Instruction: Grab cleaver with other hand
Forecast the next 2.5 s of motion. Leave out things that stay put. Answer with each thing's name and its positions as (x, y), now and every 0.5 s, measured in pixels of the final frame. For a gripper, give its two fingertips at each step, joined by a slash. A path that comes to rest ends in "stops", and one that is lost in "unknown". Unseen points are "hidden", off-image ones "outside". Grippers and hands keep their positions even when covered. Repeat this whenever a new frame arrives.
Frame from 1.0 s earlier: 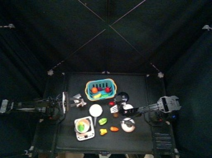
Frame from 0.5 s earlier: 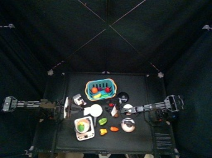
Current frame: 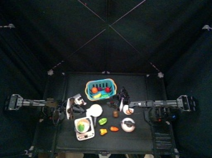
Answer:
white toy cleaver: (88, 112) (95, 113) (102, 113) (104, 116) (105, 115) (105, 111)
robot's left gripper: (82, 109)/(82, 115) (86, 109)/(86, 115) (93, 110)/(93, 115) (95, 113)/(95, 117) (96, 111)/(95, 116) (97, 109)/(96, 116)
robot's right gripper: (109, 103)/(111, 97) (108, 108)/(109, 101) (112, 110)/(111, 102) (111, 117)/(109, 109) (110, 114)/(110, 112) (111, 112)/(110, 111)

